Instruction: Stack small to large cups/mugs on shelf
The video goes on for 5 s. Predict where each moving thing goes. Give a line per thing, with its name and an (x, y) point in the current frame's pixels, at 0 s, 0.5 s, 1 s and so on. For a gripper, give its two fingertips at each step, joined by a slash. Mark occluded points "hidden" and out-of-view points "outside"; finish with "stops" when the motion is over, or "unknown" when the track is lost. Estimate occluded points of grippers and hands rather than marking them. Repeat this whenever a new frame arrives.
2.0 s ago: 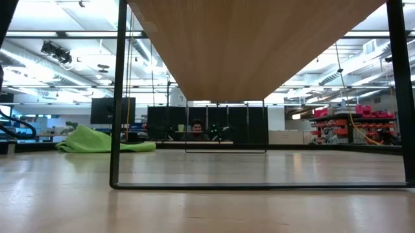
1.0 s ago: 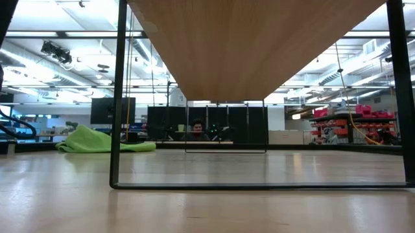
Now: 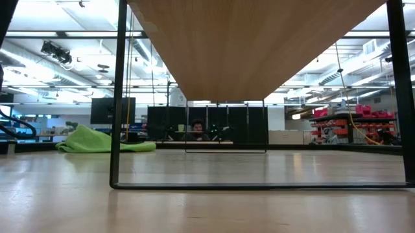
left gripper: outside outside outside outside outside (150, 5)/(134, 30) (139, 3)/(123, 28) (127, 1)/(113, 26) (121, 0)/(106, 25) outside outside

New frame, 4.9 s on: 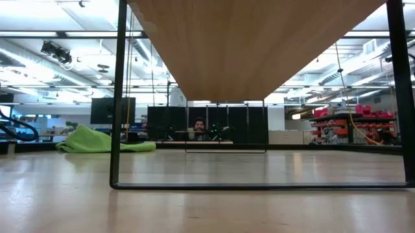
left gripper: outside outside outside outside outside (88, 0)/(71, 31) (101, 13)/(76, 60) (107, 42)/(77, 82) (109, 55)/(81, 78) stops
right gripper: outside outside outside outside outside outside (363, 0)/(365, 19) (353, 16)/(355, 53) (350, 37)/(353, 71) stops

